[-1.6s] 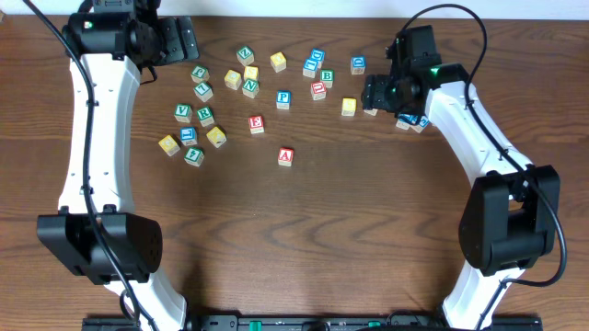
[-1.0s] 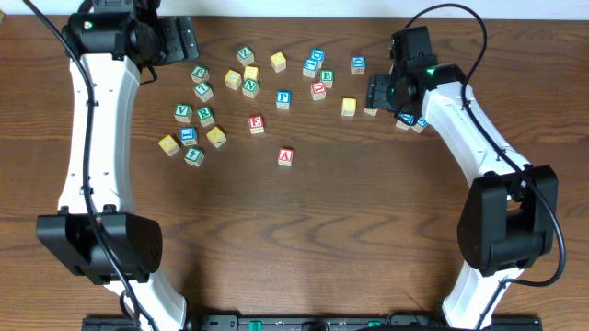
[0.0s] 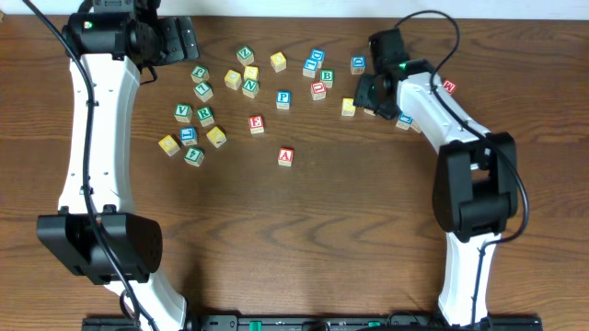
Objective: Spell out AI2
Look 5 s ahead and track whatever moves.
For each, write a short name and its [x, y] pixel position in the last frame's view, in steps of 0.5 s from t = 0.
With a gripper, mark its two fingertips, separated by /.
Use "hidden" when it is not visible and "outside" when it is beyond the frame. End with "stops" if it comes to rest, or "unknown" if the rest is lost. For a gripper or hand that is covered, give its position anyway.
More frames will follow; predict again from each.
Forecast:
red letter I block: [371, 107] hidden hidden hidden [349, 121] hidden hidden [313, 153] [313, 152] [314, 149] hidden
robot's right gripper: [360, 98]/[379, 104] [366, 99]/[379, 103] [368, 105]/[376, 107] [368, 109]/[376, 111] [329, 128]/[336, 128] [310, 142]/[318, 141] [310, 146]/[318, 145] [307, 150]/[318, 149] [304, 147]/[321, 145] [284, 134]/[301, 132] [277, 152]/[293, 149]

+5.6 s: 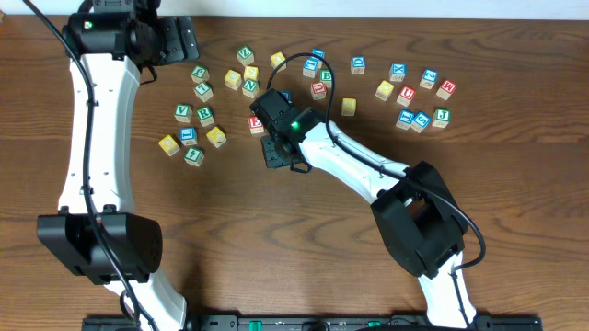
robot's right gripper: [276, 155]/[288, 153] [282, 152]/[288, 151] [292, 145]/[300, 144] [295, 151]/[305, 150] [291, 146]/[306, 146] [297, 133]/[311, 132] [338, 89]/[354, 90] [387, 68]/[403, 72] [411, 60]/[427, 64] [443, 66]/[459, 71] [436, 68]/[450, 74]

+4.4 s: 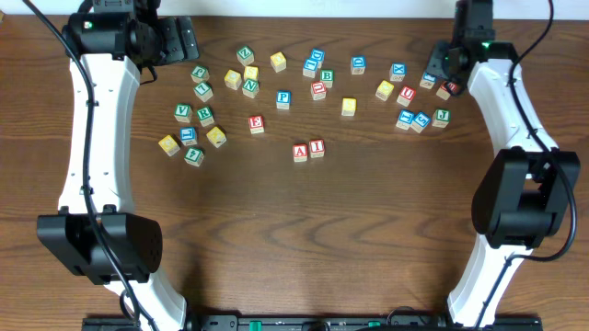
blue number 2 block: [429, 79] [429, 79] [429, 79] [429, 79] [429, 79] [429, 75] [409, 83] [368, 115] [352, 138] [353, 148] [353, 150]
robot's right gripper: [438, 63]/[454, 68] [441, 68]/[455, 73] [424, 72]/[438, 76] [425, 72]/[436, 76] [426, 74]/[433, 76] [428, 72]/[436, 74] [409, 77]/[417, 78] [357, 109]/[364, 106] [348, 138]/[354, 134] [346, 149]/[358, 141] [356, 142]/[356, 142]

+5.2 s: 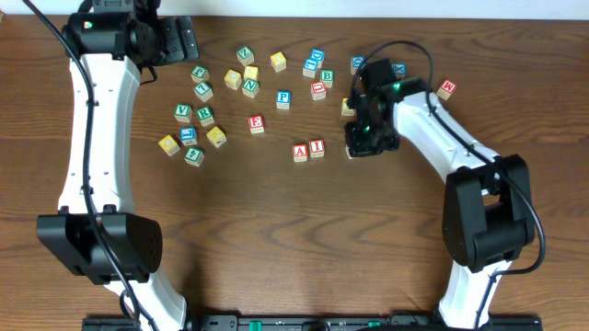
blue number 2 block: [353, 150] hidden hidden [363, 145] [363, 145] [363, 146] [355, 148] [338, 151] [332, 152] [327, 153] [324, 153]
robot's right gripper: [353, 153]/[353, 153] [346, 158]/[346, 158] [361, 158]/[361, 158] [373, 154]/[373, 154] [391, 138]/[391, 138] [378, 147]/[378, 147] [363, 147]/[363, 147] [347, 150]/[347, 150] [342, 151]/[342, 151] [336, 152]/[336, 152] [333, 152]/[334, 152]

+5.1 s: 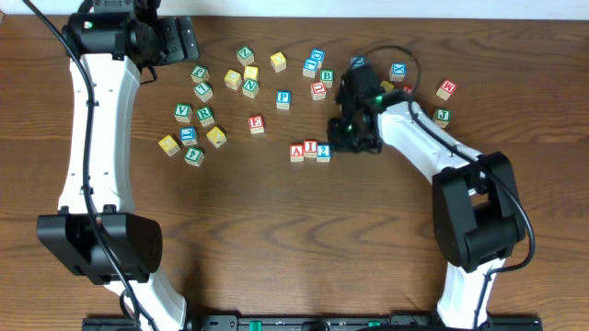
robot's right gripper: [333, 146]/[335, 146] [313, 123]/[313, 123] [310, 135]/[310, 135] [306, 140]/[306, 140] [314, 132]/[314, 132] [338, 136]/[338, 136] [334, 144]/[334, 144] [331, 145]/[331, 145] [333, 150]/[333, 150] stops

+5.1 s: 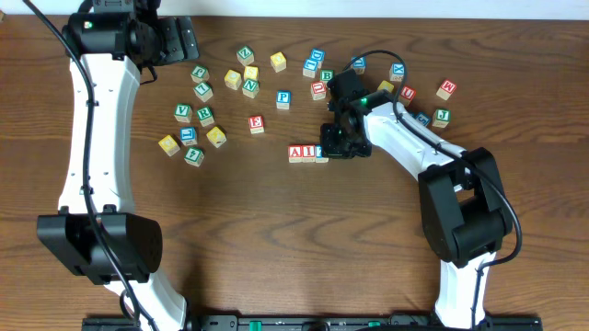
robot's right gripper: [331, 153]/[331, 153] [329, 155]/[329, 155] [328, 155]/[329, 155] [338, 128]/[350, 128] [362, 93]/[410, 94] [367, 90]/[416, 90] [392, 73]/[446, 77] [464, 147]/[513, 164] [453, 175]/[494, 191] [450, 181]/[495, 194] [450, 181]/[495, 194]

